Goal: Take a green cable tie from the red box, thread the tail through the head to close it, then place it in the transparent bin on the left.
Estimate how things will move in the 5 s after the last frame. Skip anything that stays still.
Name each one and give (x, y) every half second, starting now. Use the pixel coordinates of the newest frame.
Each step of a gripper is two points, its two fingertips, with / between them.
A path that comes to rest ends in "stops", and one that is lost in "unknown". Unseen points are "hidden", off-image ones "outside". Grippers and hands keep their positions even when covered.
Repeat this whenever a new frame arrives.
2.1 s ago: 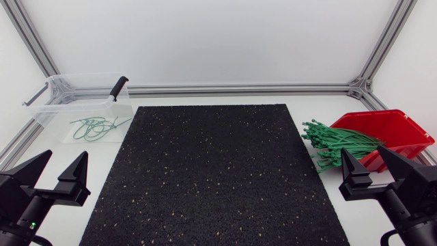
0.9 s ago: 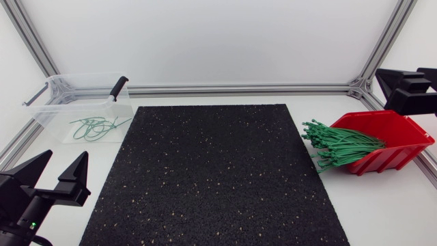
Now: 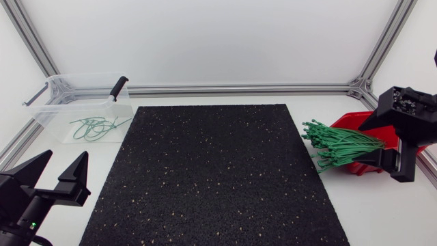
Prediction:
green cable tie: (352, 156) (352, 156) (352, 156) (352, 156) (356, 159) (357, 159) (364, 146) (371, 112) (340, 116) (295, 149) (259, 183)
robot's right gripper: (349, 160)/(357, 128) (361, 184)/(355, 153) (356, 181)/(351, 161) (344, 177)/(340, 163) (341, 178)/(339, 172) (343, 172)/(342, 171) (343, 148)/(343, 147) (354, 86)/(354, 86) (327, 77)/(327, 77) (274, 124)/(274, 124) (234, 164)/(234, 164)

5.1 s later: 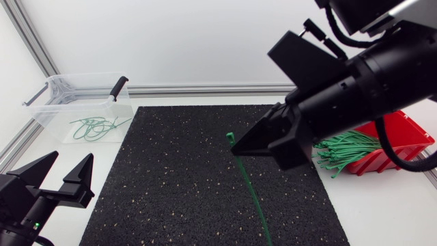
green cable tie: (251, 190) (242, 167) (230, 166) (225, 167) (220, 171) (214, 175) (211, 175) (209, 173) stops
robot's left gripper: (59, 152)/(96, 155) (59, 152)/(96, 155) (60, 151)/(97, 154) (65, 148)/(101, 154) (72, 110)/(98, 111) (142, 130)/(148, 137) (182, 136)/(176, 150) (206, 136)/(203, 147) (209, 129)/(208, 134) (209, 127)/(208, 128) (211, 128)/(211, 128)
robot's right gripper: (231, 158)/(231, 158) (234, 104)/(234, 104) (220, 101)/(220, 101) (215, 102)/(215, 102) (217, 99)/(217, 99) (208, 108)/(208, 108) (196, 111)/(196, 111) (197, 107)/(197, 107) (197, 108)/(197, 108) stops

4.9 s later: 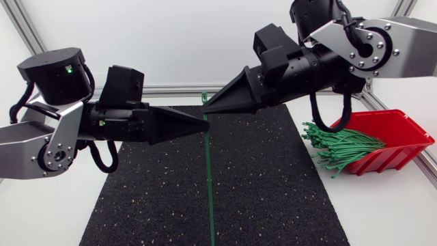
green cable tie: (210, 172) (209, 171) (208, 171) (207, 171) (206, 171) (206, 172) (206, 172) (206, 172) (206, 172) (206, 172) (198, 168)
robot's left gripper: (211, 128)/(211, 128) (212, 127)/(212, 127) (212, 127)/(212, 127) (212, 127)/(211, 127) (212, 127)/(211, 127) (210, 115)/(209, 116) (210, 113)/(210, 113) (211, 111)/(211, 111) (211, 111)/(211, 111) (211, 111)/(211, 111) (207, 107)/(207, 107)
robot's right gripper: (199, 111)/(199, 111) (208, 112)/(211, 114) (205, 143)/(208, 143) (201, 151)/(201, 150) (200, 151)/(200, 150) (201, 151)/(201, 150) (201, 150)/(201, 150) (202, 153)/(202, 153) (202, 152)/(202, 152) (201, 151)/(201, 151) (204, 153)/(206, 150)

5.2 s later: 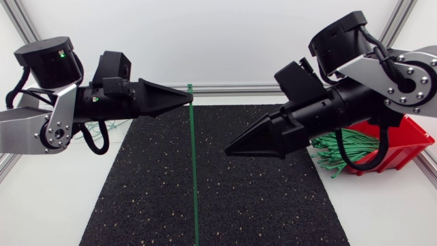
green cable tie: (195, 167) (188, 171) stops
robot's left gripper: (195, 100)/(195, 100) (188, 105)/(188, 105) (191, 109)/(191, 109) stops
robot's right gripper: (220, 155)/(226, 148) (228, 184)/(235, 147) (228, 202)/(224, 158) (219, 205)/(204, 168) (212, 199)/(192, 167) (201, 198)/(180, 174) (196, 208)/(174, 199) (193, 223)/(172, 222) (186, 229)/(178, 230) (186, 225)/(181, 225) (185, 226)/(182, 226)

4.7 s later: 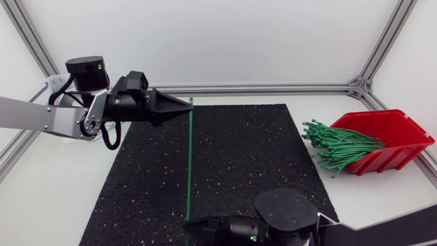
green cable tie: (190, 174) (189, 174) (189, 173) (190, 169) (193, 162) (195, 156) (196, 153) (198, 147) (201, 141) (202, 137) (210, 147)
robot's left gripper: (194, 109)/(194, 109) (193, 108)/(193, 108) (193, 108)/(193, 108) (193, 108)/(193, 108) (193, 108)/(193, 108) (192, 108)/(192, 108) (192, 112)/(192, 112) (204, 117)/(204, 117) (206, 107)/(206, 107) (211, 114)/(211, 114) (212, 117)/(212, 117)
robot's right gripper: (185, 225)/(181, 225) (189, 227)/(186, 227) (188, 226)/(185, 226) (186, 223)/(183, 223) (185, 223)/(185, 223) (172, 180)/(172, 180) (176, 176)/(176, 176) (190, 172)/(190, 172) (177, 130)/(177, 130) (172, 89)/(172, 89) (194, 124)/(194, 124)

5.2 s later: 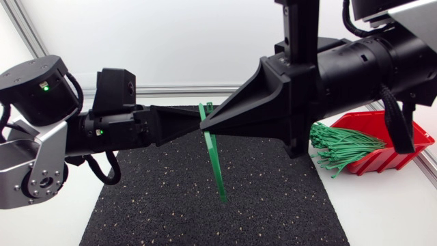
green cable tie: (214, 153) (217, 151) (216, 147) (213, 145) (211, 141) (209, 140) stops
robot's left gripper: (214, 120)/(214, 120) (213, 109)/(214, 109) (210, 113)/(210, 113) (206, 109)/(206, 109) stops
robot's right gripper: (196, 129)/(196, 129) (199, 130)/(199, 130) (200, 121)/(200, 121) (199, 121)/(199, 121) (197, 116)/(197, 116) (194, 113)/(194, 113) stops

